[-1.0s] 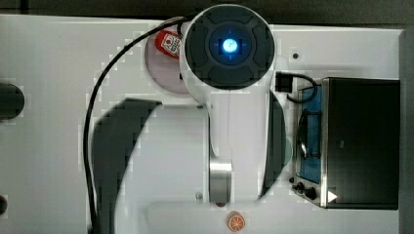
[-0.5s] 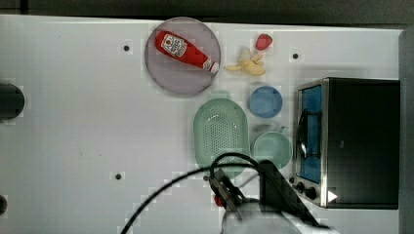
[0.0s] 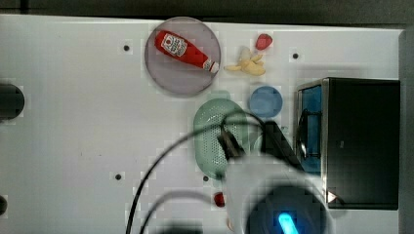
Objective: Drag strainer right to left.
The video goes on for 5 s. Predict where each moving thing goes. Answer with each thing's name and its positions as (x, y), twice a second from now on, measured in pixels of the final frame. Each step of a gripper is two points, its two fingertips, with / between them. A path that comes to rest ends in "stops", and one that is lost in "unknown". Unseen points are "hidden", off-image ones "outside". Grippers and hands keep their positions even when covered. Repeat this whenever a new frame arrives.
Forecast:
green oval strainer: (221, 136) (221, 136) (221, 136) (214, 139) (203, 136) (184, 137) (162, 141) (138, 139) (114, 139) (96, 138) (84, 137)
gripper: (250, 182)/(229, 144) (222, 173)/(212, 145) (216, 156)/(211, 129) (206, 158)/(204, 133) (190, 157)/(187, 131) (167, 157)/(165, 131) (145, 158)/(145, 132) (119, 150)/(119, 125) (99, 155)/(98, 129) (84, 155)/(84, 129) (70, 154)/(72, 128)

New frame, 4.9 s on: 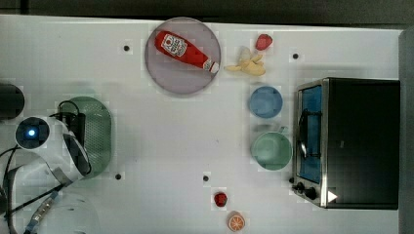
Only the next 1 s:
gripper: (71, 152)/(72, 127) (80, 161)/(77, 134) (102, 137)/(88, 105)

